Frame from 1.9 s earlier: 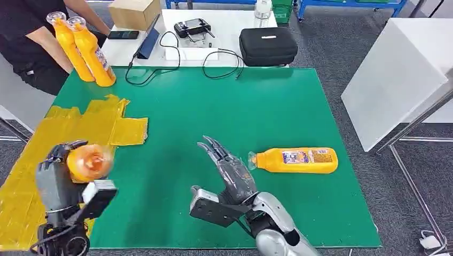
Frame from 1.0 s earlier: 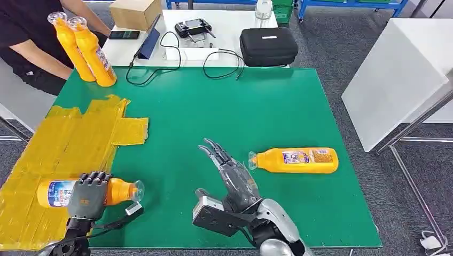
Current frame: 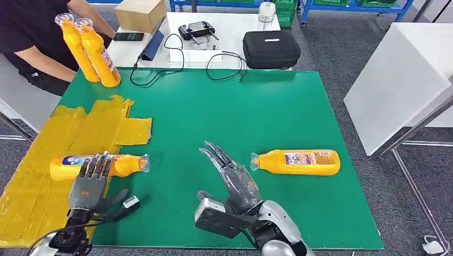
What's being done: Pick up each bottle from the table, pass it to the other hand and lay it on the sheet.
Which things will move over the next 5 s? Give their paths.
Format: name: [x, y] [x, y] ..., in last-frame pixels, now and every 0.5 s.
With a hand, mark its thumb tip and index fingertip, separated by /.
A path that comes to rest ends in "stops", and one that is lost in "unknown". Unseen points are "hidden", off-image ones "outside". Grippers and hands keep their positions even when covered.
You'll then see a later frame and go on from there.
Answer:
orange juice bottle: [98, 166] [99, 172] [99, 176] [99, 175] [76, 146] [53, 88] [54, 54] [60, 49] [65, 49] [70, 49] [72, 52]
orange juice bottle: [80, 49] [77, 48] [75, 48] [75, 48] [75, 48] [75, 48] [75, 48] [79, 47] [84, 46] [89, 45] [90, 47]
left robot hand: [126, 190]/[113, 157] [102, 172]/[82, 135] [73, 166]/[55, 123] [37, 177]/[33, 126] [22, 183]/[26, 127] [15, 183]/[24, 125] [9, 181]/[22, 122] [6, 181]/[18, 121] [3, 182]/[12, 120] [1, 183]/[5, 119] [0, 180]/[6, 117]
right robot hand: [199, 193]/[200, 149] [220, 194]/[223, 146] [248, 198]/[255, 148] [287, 207]/[300, 160] [322, 200]/[341, 160] [336, 180]/[357, 148] [334, 168]/[354, 140] [323, 168]/[340, 140] [310, 170]/[322, 142] [296, 172]/[304, 143] [293, 174]/[301, 149]
human hand on the left: outside outside outside [88, 161]/[69, 182] [66, 143]/[54, 161] [56, 103]/[57, 116] [62, 77]/[71, 88] [67, 72]/[74, 83] [70, 73]/[72, 83] [74, 73]/[70, 83] [76, 75]/[72, 84]

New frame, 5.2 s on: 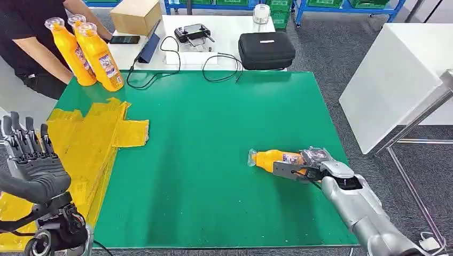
orange juice bottle: [292, 163] [264, 153] [242, 142] [228, 130] [210, 125] [189, 129] [168, 133] [150, 143] [139, 152] [134, 158] [133, 156]
left robot hand: [0, 178]/[6, 117] [47, 169]/[56, 122] [97, 167]/[99, 127] [139, 174]/[122, 130] [151, 174]/[129, 129] [153, 170]/[128, 129] [155, 165]/[126, 130] [150, 163]/[123, 122] [144, 162]/[117, 118] [140, 161]/[114, 119] [138, 160]/[117, 117]
right robot hand: [293, 175]/[301, 151] [269, 171]/[275, 140] [248, 164]/[254, 128] [233, 153]/[240, 116] [217, 150]/[225, 112] [200, 155]/[207, 118] [183, 161]/[190, 123] [169, 167]/[175, 132] [159, 174]/[166, 138] [155, 179]/[163, 141] [153, 178]/[160, 139]

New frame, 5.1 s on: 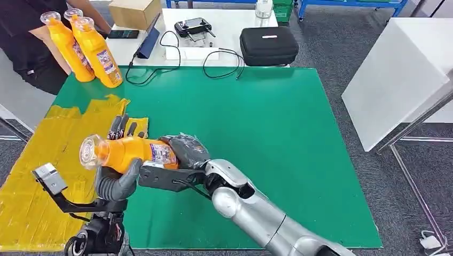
orange juice bottle: [133, 155] [133, 146] [133, 141] [134, 141] [134, 141] [136, 143] [140, 147] [142, 147] [142, 147] [117, 163] [98, 164]
left robot hand: [138, 160]/[118, 117] [137, 152]/[115, 110] [135, 145]/[119, 112] [135, 143]/[123, 115] [135, 143]/[123, 115] [137, 145]/[127, 118] [142, 150]/[132, 123] [143, 149]/[131, 122] [134, 146]/[119, 121] [108, 146]/[88, 129] [88, 154]/[68, 139]
right robot hand: [152, 177]/[159, 138] [151, 167]/[159, 132] [152, 162]/[160, 129] [152, 162]/[161, 128] [152, 162]/[158, 127] [152, 165]/[152, 123] [153, 171]/[156, 128] [152, 173]/[155, 131] [154, 175]/[160, 132] [164, 169]/[171, 127] [186, 193]/[189, 137]

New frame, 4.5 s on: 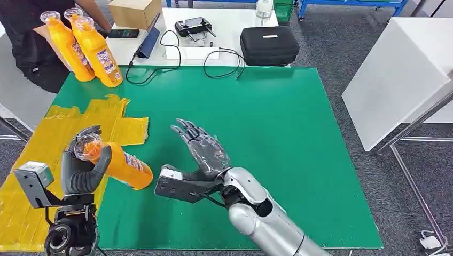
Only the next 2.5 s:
orange juice bottle: [117, 163] [98, 164] [69, 154] [56, 153] [75, 163] [87, 166]
left robot hand: [108, 146]/[88, 129] [88, 154]/[68, 139] [73, 150]/[49, 135] [76, 152]/[62, 131] [107, 167]/[105, 140] [125, 170]/[125, 144]
right robot hand: [164, 169]/[171, 127] [186, 193]/[189, 137] [202, 209]/[202, 145] [208, 215]/[205, 150] [207, 217]/[201, 152] [206, 216]/[199, 152]

